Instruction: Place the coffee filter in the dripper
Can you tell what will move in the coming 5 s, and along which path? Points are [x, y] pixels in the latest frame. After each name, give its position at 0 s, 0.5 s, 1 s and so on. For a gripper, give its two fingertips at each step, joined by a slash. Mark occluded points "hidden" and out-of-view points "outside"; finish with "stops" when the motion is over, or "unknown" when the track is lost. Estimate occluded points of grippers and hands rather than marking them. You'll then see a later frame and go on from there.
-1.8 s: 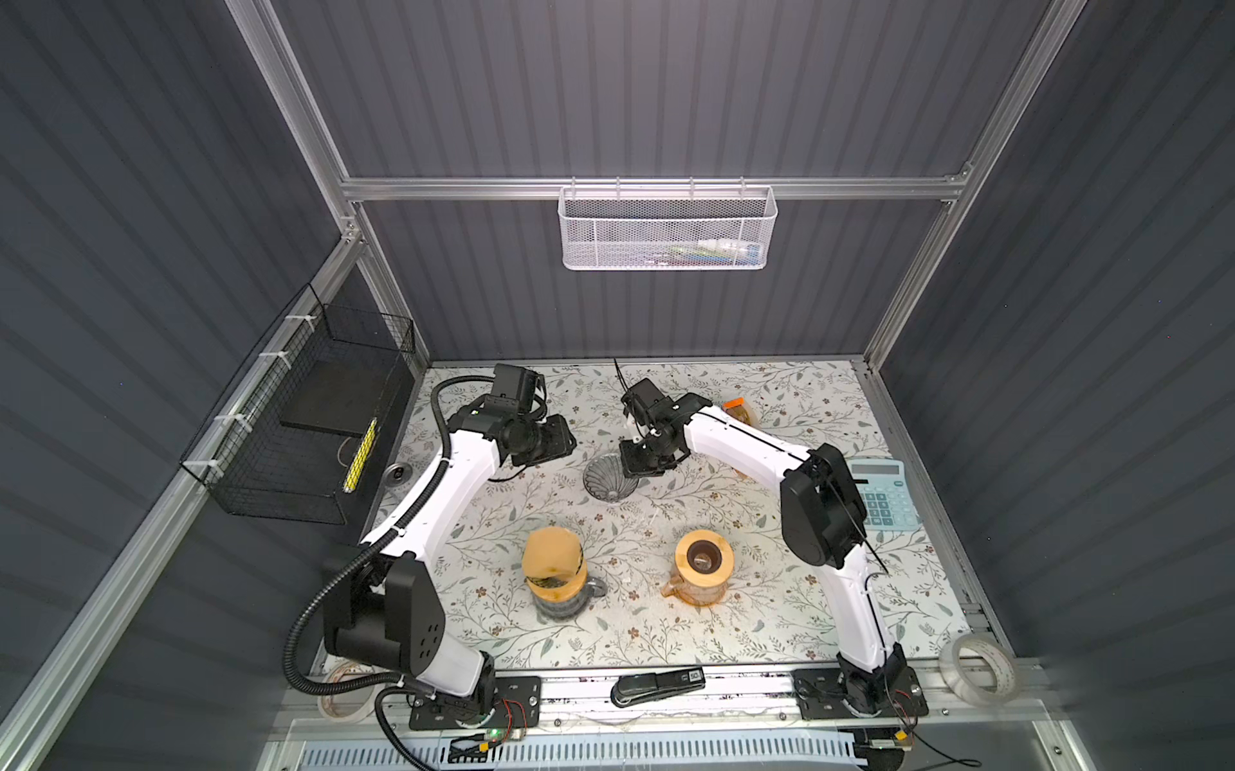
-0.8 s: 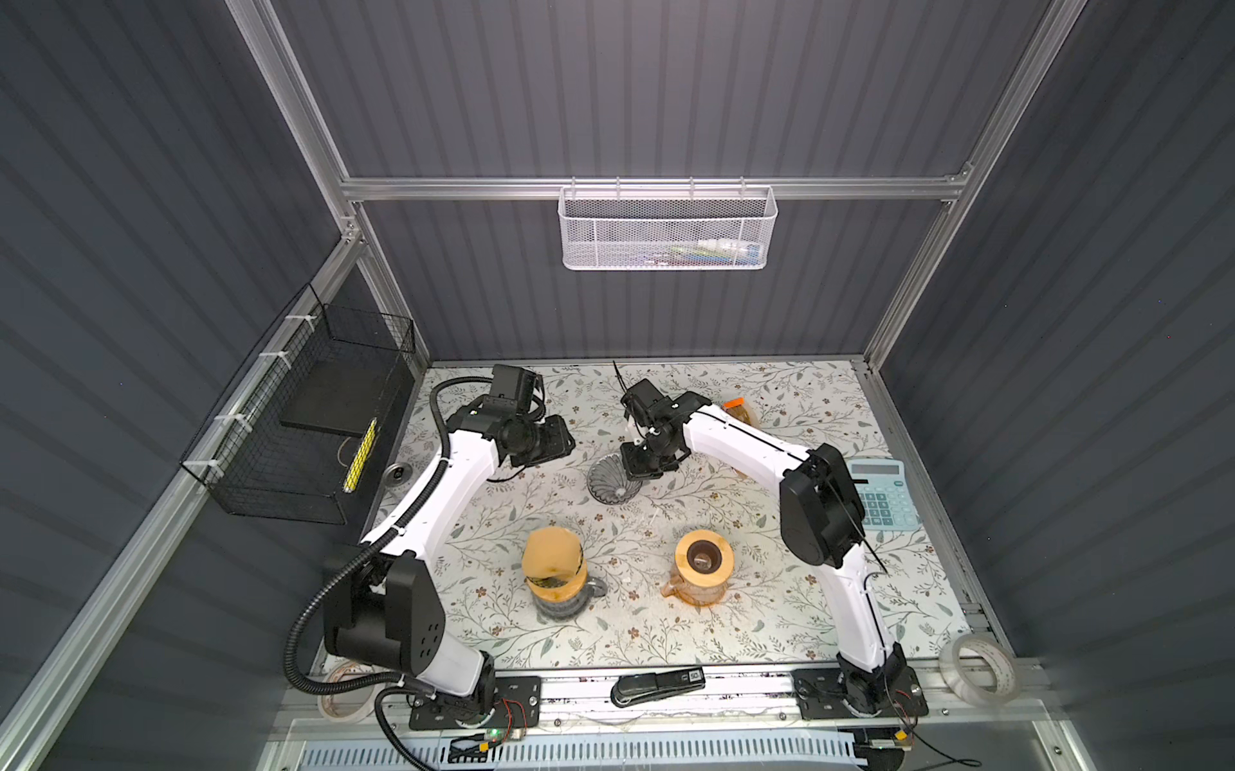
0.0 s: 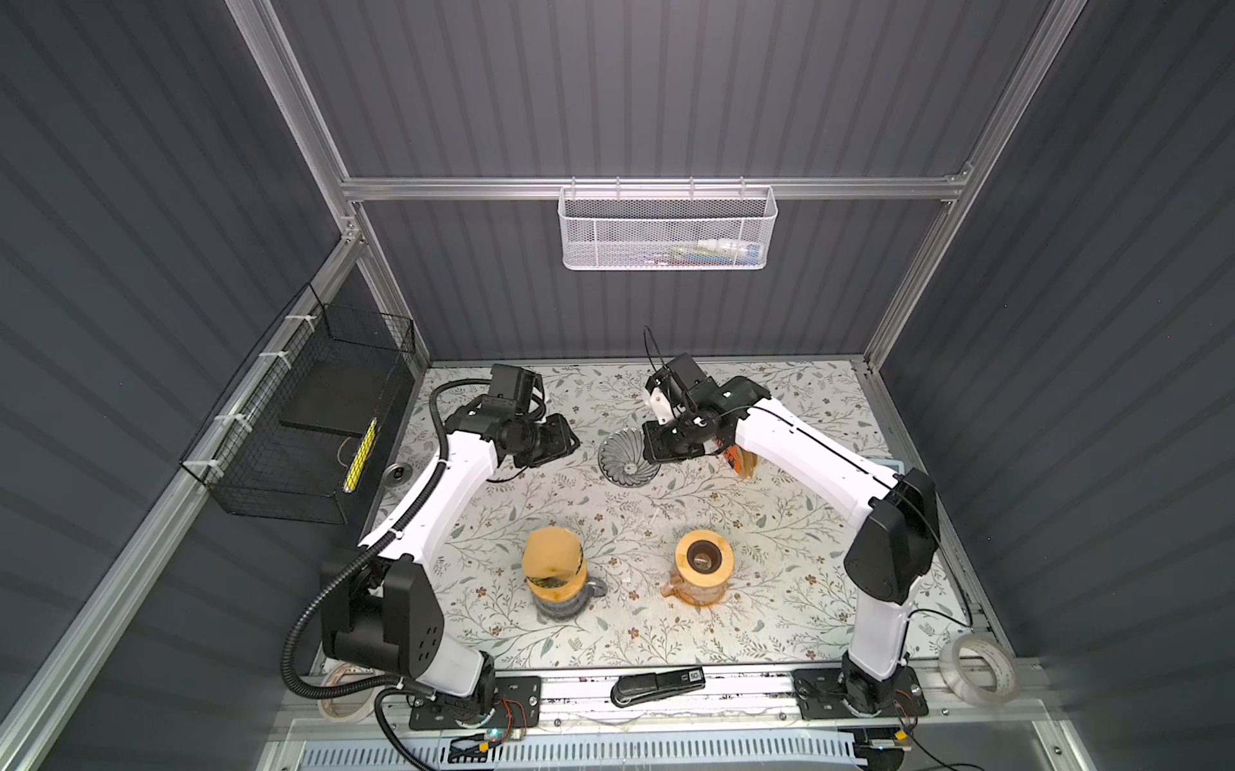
ribbed glass dripper: [627, 459] [648, 455] [677, 461] [699, 501] [709, 527] [709, 536] [707, 540] stops
robot's left gripper: [559, 449]/[577, 443] [584, 453]/[602, 448] [605, 453]/[623, 450] [640, 472]/[658, 472] [652, 479]/[670, 480] [662, 491]/[680, 493] [660, 503]/[677, 504] [661, 507]/[677, 509] [665, 515]/[682, 518] [662, 529]/[679, 532] [664, 540]/[679, 543]
robot's right gripper: [645, 456]/[647, 456] [666, 453]/[668, 453] [694, 460]/[696, 460] [720, 502]/[722, 502] [727, 529]/[729, 529] [727, 537]/[729, 537] [724, 540]/[726, 540] [721, 542]/[724, 542] [714, 543]/[725, 545] [721, 542]/[732, 543] [727, 545]/[733, 545]

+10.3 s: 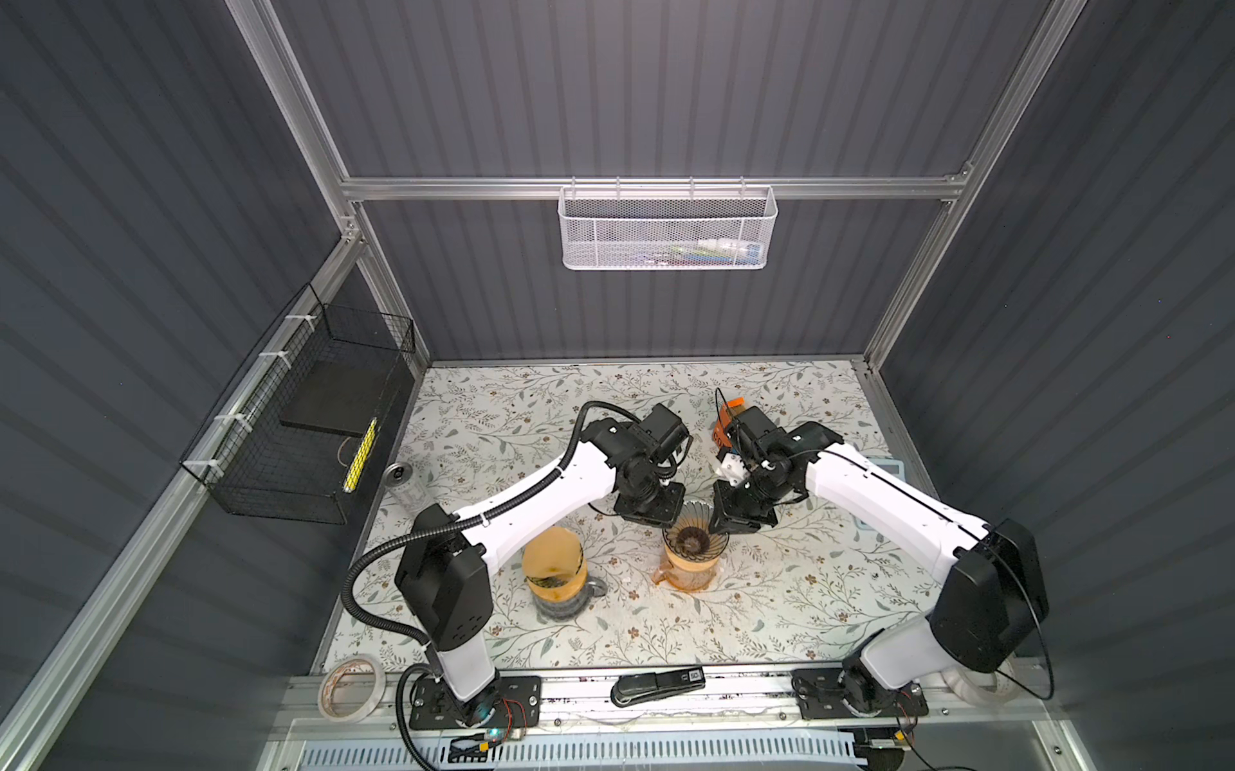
robot's left gripper: [666, 526]/[671, 527] [657, 528]/[669, 531] [659, 519]/[673, 522] [665, 490]/[681, 494] [681, 440]/[697, 439] [665, 420]/[681, 418] [659, 426]/[674, 423] stops
robot's right gripper: [710, 531]/[717, 532] [703, 512]/[712, 514] [706, 509]/[718, 511] [729, 474]/[742, 476] [750, 447]/[761, 448] [737, 455]/[746, 456] stops

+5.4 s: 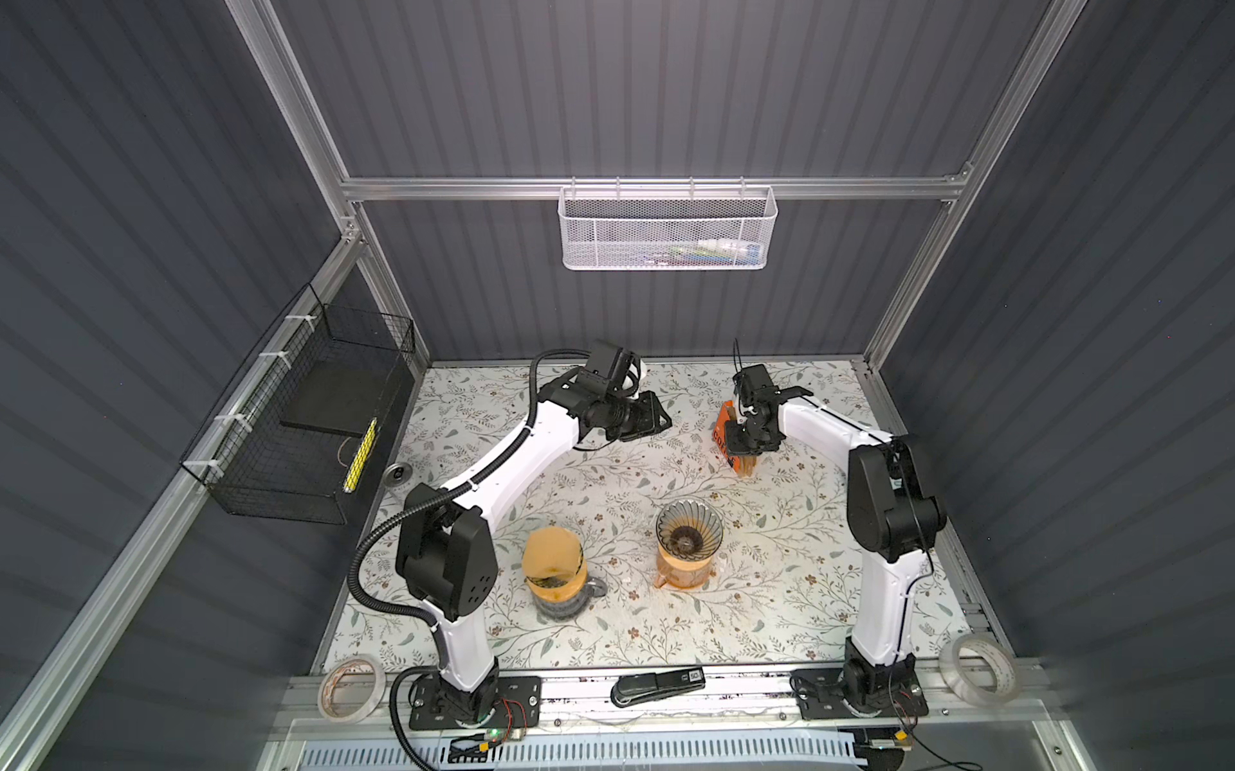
brown paper coffee filter: [743, 436] [744, 440] [745, 442] [745, 446] [745, 450] [744, 454] stops

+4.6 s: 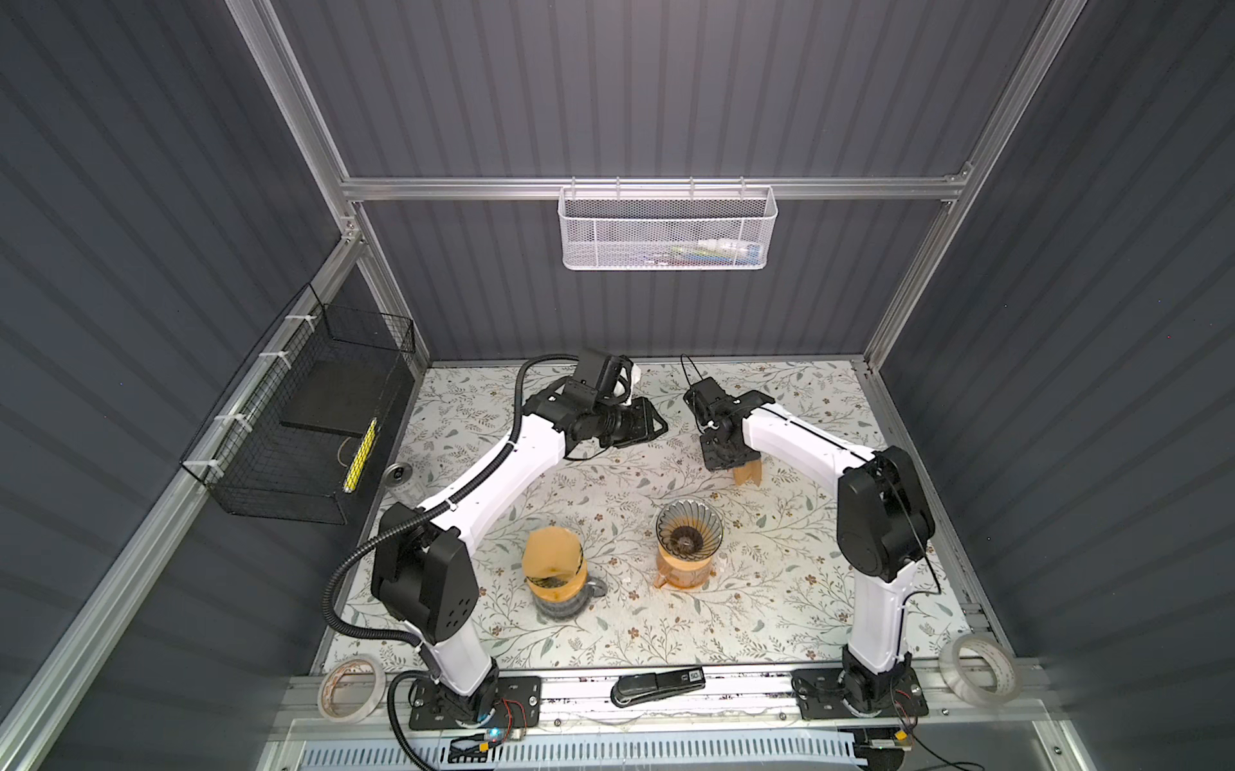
brown paper coffee filter: [745, 461] [745, 464] [747, 470] [745, 468] [742, 464] [737, 468] [725, 489] [712, 510] [702, 528] stops
robot's left gripper: [651, 430]/[665, 426] [651, 429]/[666, 425] [651, 429]/[666, 425] [651, 429]/[666, 425] [642, 435]/[657, 431] [617, 449]/[634, 447] [605, 458]/[622, 457] [607, 459]/[624, 457] [610, 462]/[627, 460] [612, 463]/[629, 461] [629, 469]/[645, 468]
robot's right gripper: [730, 458]/[730, 458] [730, 455]/[730, 455] [728, 454]/[729, 454] [725, 432]/[725, 432] [724, 429]/[724, 429] [729, 469]/[729, 469] [720, 506]/[720, 506] [706, 514]/[707, 514] [697, 523]/[697, 523] [687, 529]/[695, 526] [689, 515]/[703, 510]

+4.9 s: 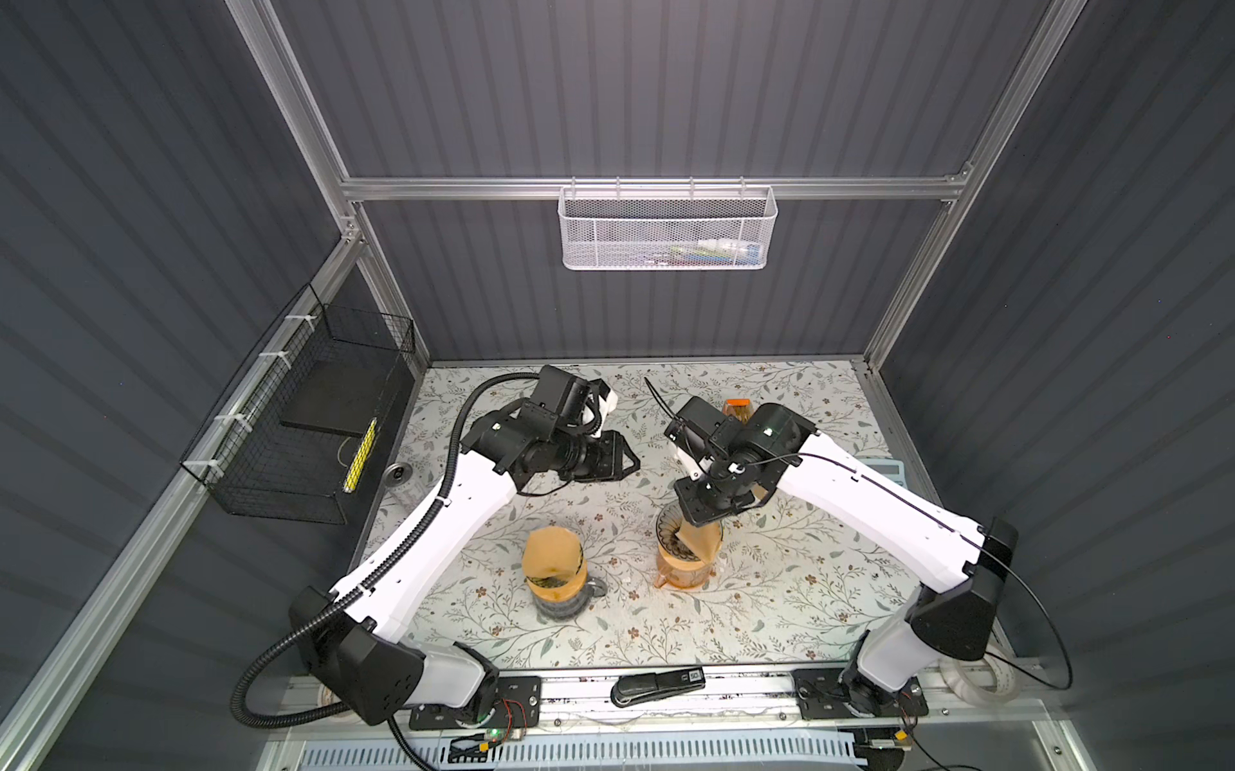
robot's left gripper: [623, 468]/[640, 466] [670, 479]/[683, 481] [703, 505]/[714, 508] [695, 514]/[706, 516] [692, 513]/[702, 516] [692, 513]/[701, 516] [690, 516]/[698, 519] [679, 525]/[686, 527] [676, 526]/[682, 528] stops
robot's right gripper: [686, 517]/[700, 512] [739, 507]/[751, 506] [733, 509]/[743, 510] [713, 513]/[723, 513] [705, 514]/[716, 513] [703, 511]/[714, 511] stops

